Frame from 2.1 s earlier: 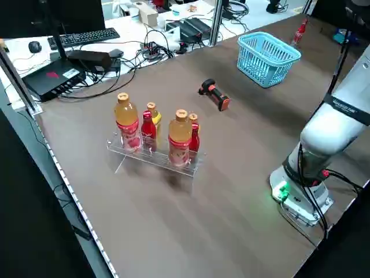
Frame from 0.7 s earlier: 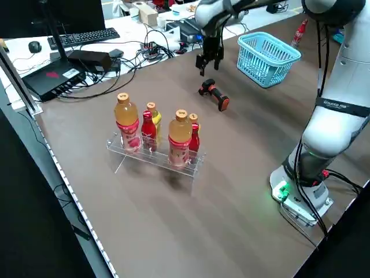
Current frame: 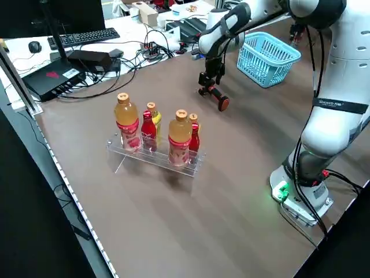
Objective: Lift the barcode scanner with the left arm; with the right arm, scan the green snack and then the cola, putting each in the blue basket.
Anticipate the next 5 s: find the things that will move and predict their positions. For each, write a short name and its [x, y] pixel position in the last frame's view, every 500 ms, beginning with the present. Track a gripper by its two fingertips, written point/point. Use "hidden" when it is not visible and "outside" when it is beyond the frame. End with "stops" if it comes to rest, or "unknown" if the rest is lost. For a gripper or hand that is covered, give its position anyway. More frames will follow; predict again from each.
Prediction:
black and orange barcode scanner: [214, 95] [214, 95] [214, 95] [214, 95] [213, 95] [214, 76] [229, 55] [249, 34] hidden hidden hidden
left gripper: [205, 90]/[219, 85] [206, 95]/[219, 89] [207, 98]/[219, 93] [209, 98]/[218, 93] [210, 97]/[216, 93] [211, 77]/[217, 74] [226, 57]/[231, 53] [244, 37]/[249, 32] outside outside outside
right gripper: [290, 42]/[297, 45] [286, 44]/[293, 48] [281, 46]/[288, 50] [280, 47]/[286, 50] [279, 47]/[283, 49] [280, 47]/[284, 49] [280, 32]/[284, 34] [280, 14]/[285, 15] [278, 7]/[282, 8] [275, 6]/[278, 8] [272, 6]/[276, 8]

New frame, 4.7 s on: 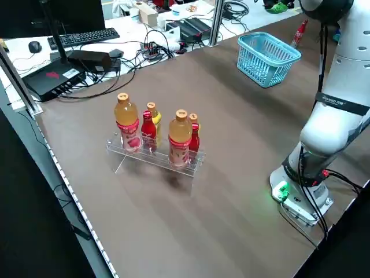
black and orange barcode scanner: hidden hidden hidden [267, 0] [267, 5] [267, 11] [267, 15] stops
green snack packet: [277, 8] [277, 8] [278, 8] [279, 8] [277, 15] [275, 24] [273, 38] [271, 61] [270, 71] stops
right gripper: [273, 6]/[276, 8] [272, 5]/[275, 8] [272, 6]/[276, 9] [273, 8]/[277, 10] [273, 14]/[277, 16] [272, 22]/[276, 24] [272, 28]/[276, 30] [270, 31]/[275, 35] outside outside outside

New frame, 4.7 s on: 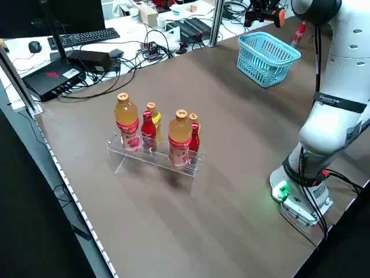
black and orange barcode scanner: [265, 15] [264, 15] [264, 16] [264, 16] [264, 16] [264, 16] [264, 16] [265, 12] [267, 8] [269, 6] [272, 4]
cola bottle with red label: [299, 34] [299, 34] [299, 34] [299, 34] [299, 35] [299, 36] [300, 36] [302, 32] [304, 27] [302, 25] [300, 23]
left gripper: [261, 21]/[264, 16] [260, 21]/[264, 16] [260, 21]/[264, 16] [260, 22]/[263, 16] [260, 22]/[263, 17] [260, 22]/[263, 17] [260, 22]/[263, 16] [261, 18]/[265, 12] [263, 14]/[267, 9] [266, 11]/[270, 6] [269, 9]/[273, 4]
right gripper: outside outside [298, 20]/[309, 22] [299, 22]/[308, 25] [300, 25]/[307, 28] [301, 26]/[307, 28] [302, 26]/[307, 28] [303, 21]/[308, 23] [304, 17]/[309, 19] [303, 15]/[308, 17] [302, 13]/[307, 15]

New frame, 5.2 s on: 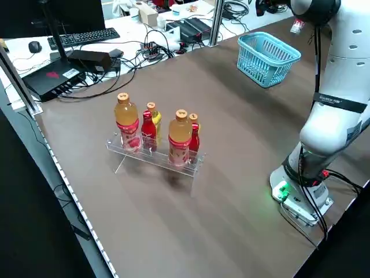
black and orange barcode scanner: [273, 3] [279, 5] [284, 7] [288, 9] [289, 10] [290, 11] [290, 13] [278, 15] [254, 26] [228, 47] [214, 73]
cola bottle with red label: [299, 22] [296, 22] [292, 23] [292, 22] [292, 22] [292, 22] [291, 22] [291, 23] [287, 30] [281, 43] [277, 53]
left gripper: [271, 8]/[274, 3] [276, 9]/[279, 5] [281, 11]/[284, 7] [286, 13]/[289, 8] [287, 14]/[290, 9] [287, 15]/[290, 11] [287, 16]/[290, 12] [275, 19]/[278, 14] [251, 30]/[254, 26] [224, 51]/[228, 46] [211, 76]/[217, 72]
right gripper: [302, 13]/[306, 14] [298, 13]/[303, 15] [295, 13]/[299, 15] [294, 13]/[299, 14] [294, 13]/[299, 14] [294, 13]/[299, 14] [294, 13]/[298, 14] [294, 13]/[298, 15] [290, 19]/[295, 21] [285, 30]/[289, 32] [281, 42]/[286, 44]

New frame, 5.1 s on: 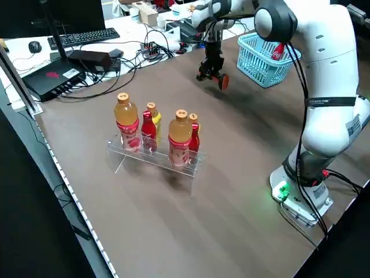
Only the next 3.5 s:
black and orange barcode scanner: [213, 76] [211, 86] stops
left gripper: [209, 79]/[215, 75] [208, 88]/[214, 84] [208, 77]/[216, 74] [208, 56]/[219, 54] [208, 35]/[222, 33] [211, 27]/[227, 26] [216, 21]/[231, 20] [220, 17]/[235, 16]
right gripper: [280, 43]/[285, 45] [281, 48]/[287, 50] [283, 51]/[288, 51] [284, 53]/[288, 51] [285, 56]/[288, 50] outside outside outside

